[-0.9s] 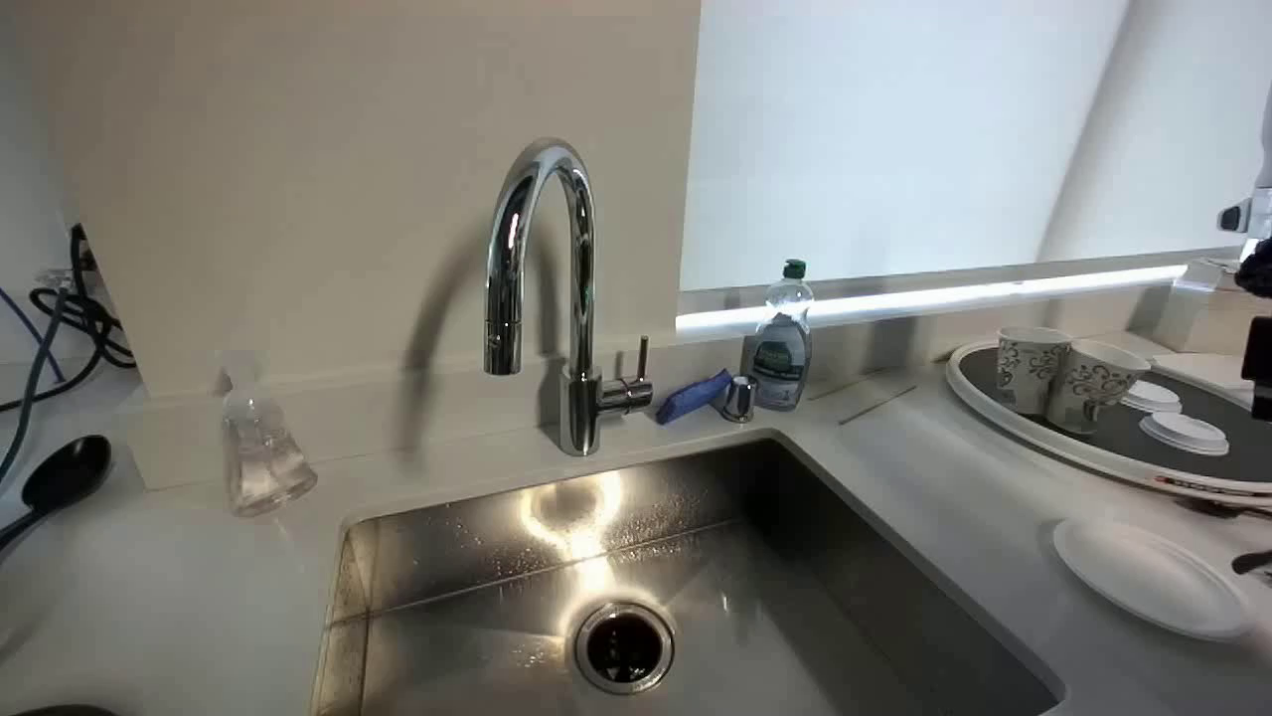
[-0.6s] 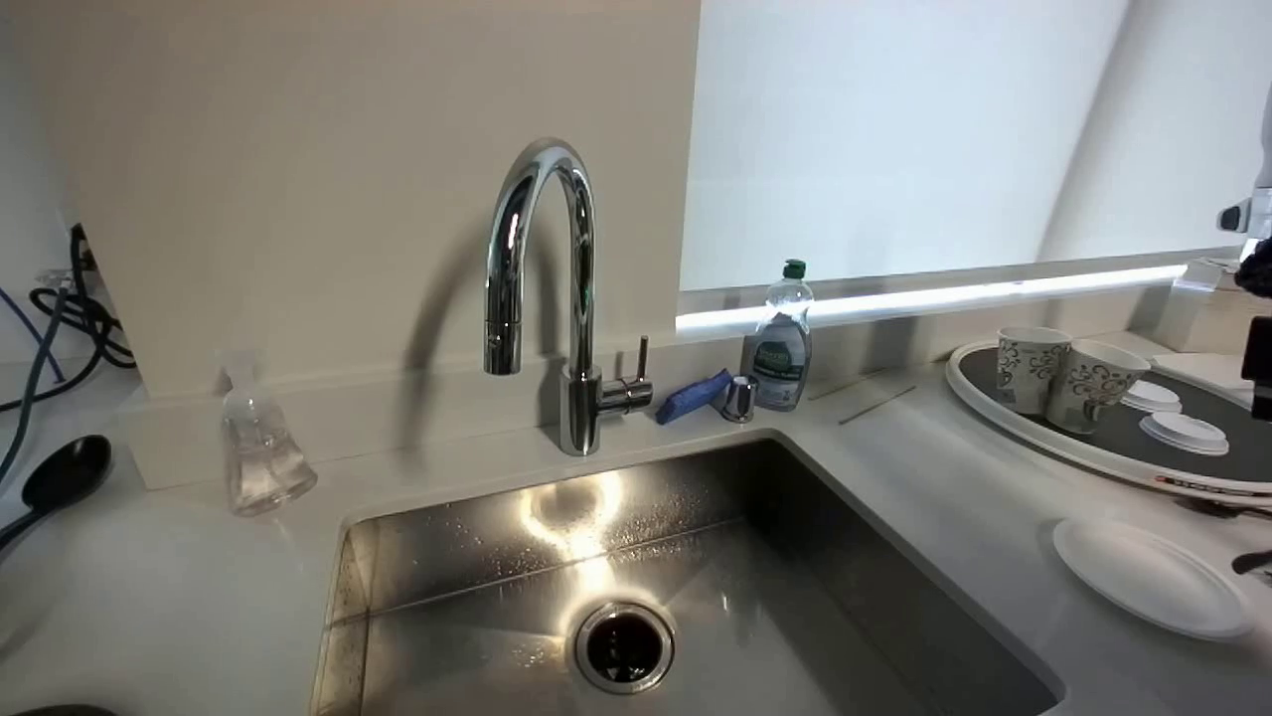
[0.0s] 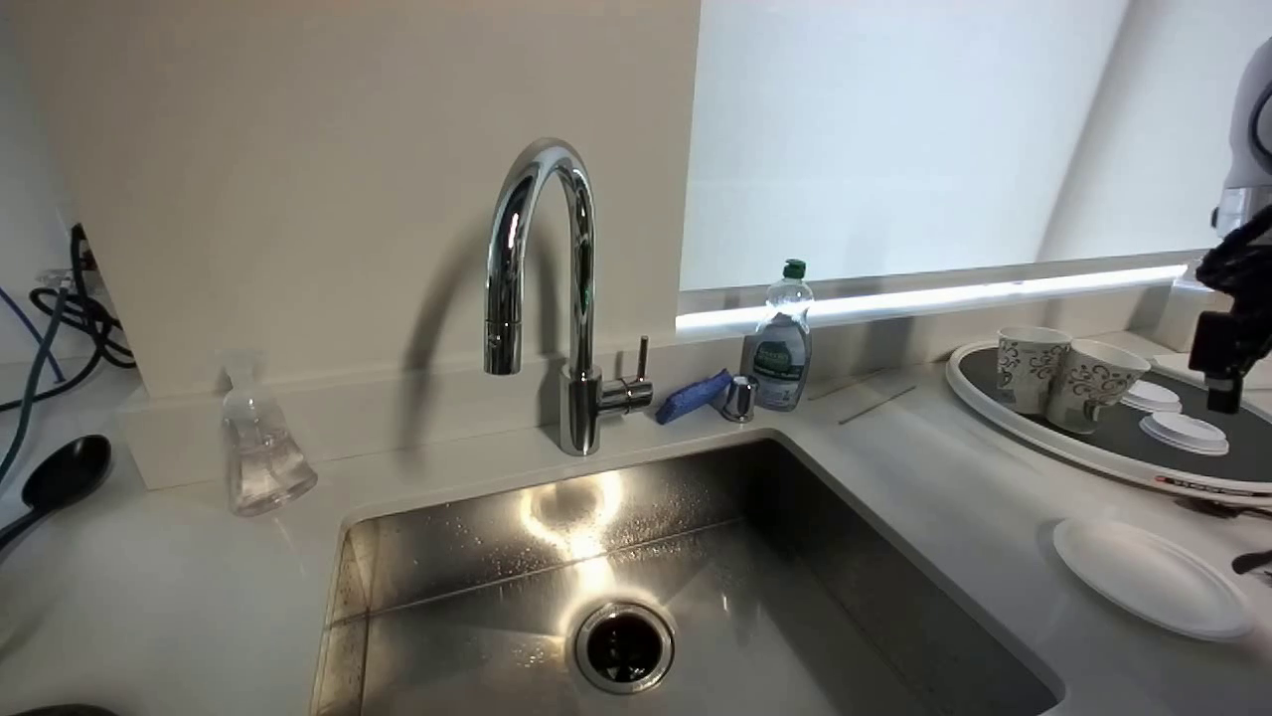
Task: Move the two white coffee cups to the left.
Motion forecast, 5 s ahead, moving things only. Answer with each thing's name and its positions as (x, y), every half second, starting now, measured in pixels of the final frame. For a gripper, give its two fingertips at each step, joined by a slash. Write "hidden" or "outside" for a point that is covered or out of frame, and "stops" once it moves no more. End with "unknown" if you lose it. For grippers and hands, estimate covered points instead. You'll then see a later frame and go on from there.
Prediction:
patterned white paper cup: (1030, 370) (1030, 370) (1030, 370) (1030, 370) (1030, 370) (1030, 370) (1030, 370) (1030, 370) (1031, 369) (1030, 359) (1027, 340)
patterned white paper cup: (1091, 384) (1091, 384) (1091, 384) (1091, 384) (1091, 384) (1091, 384) (1091, 384) (1091, 384) (1090, 384) (1089, 376) (1086, 356)
gripper: outside/(1226, 411) (1230, 378)/(1140, 375) (1163, 352)/(1077, 335) (1121, 336)/(1046, 312) (1113, 337)/(1040, 312) (1113, 342)/(1039, 319) (1110, 347)/(1042, 328) (1088, 353)/(1056, 344) (1073, 350)/(1069, 349) (1075, 346)/(1071, 345) (1072, 321)/(1068, 320)

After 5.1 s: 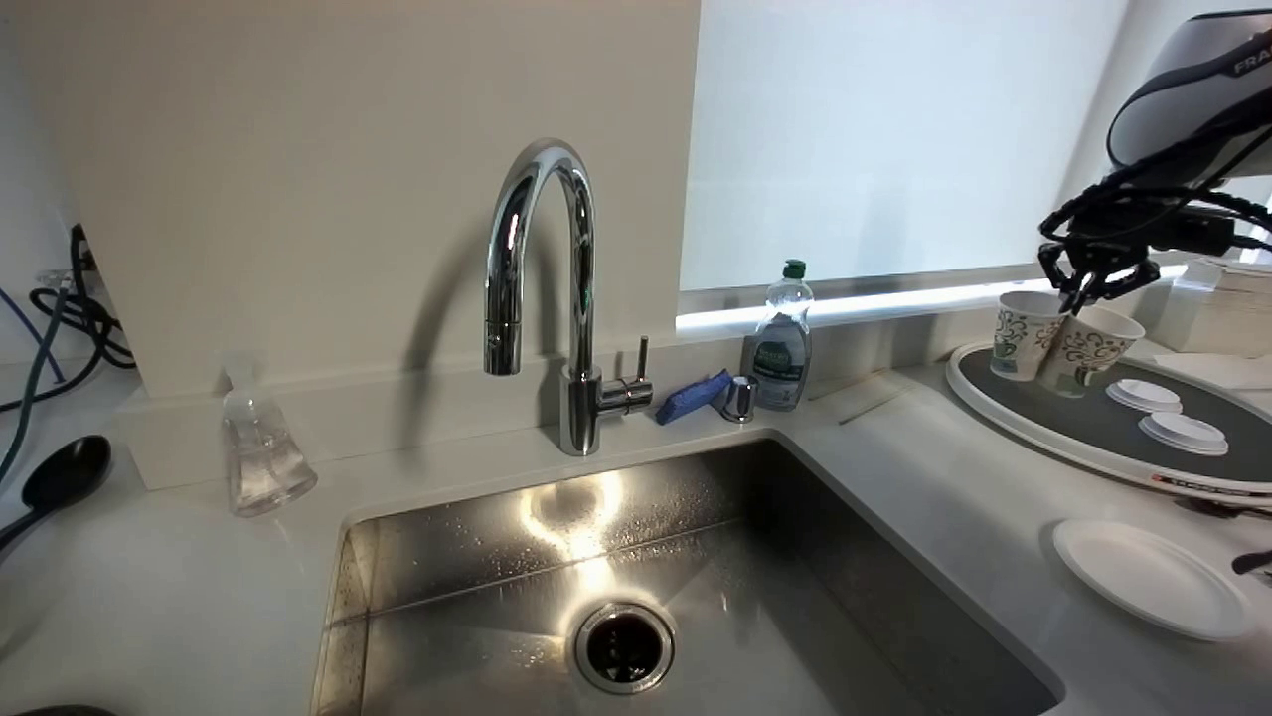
patterned white paper cup: (1026, 334) (1003, 340) (982, 358) (967, 380) (957, 398) (951, 408) stops
patterned white paper cup: (1085, 350) (1064, 353) (1045, 368) (1031, 389) (1021, 408) (1015, 419) stops
gripper: (1070, 316)/(1066, 316) (1048, 314)/(1044, 313) (1025, 331)/(1021, 331) (1006, 361)/(1002, 361) (998, 380)/(994, 380) (989, 382)/(986, 381) (998, 387)/(969, 383) (1021, 386)/(951, 377) (1024, 383)/(952, 374) (1027, 376)/(955, 368) (1050, 346)/(976, 337)

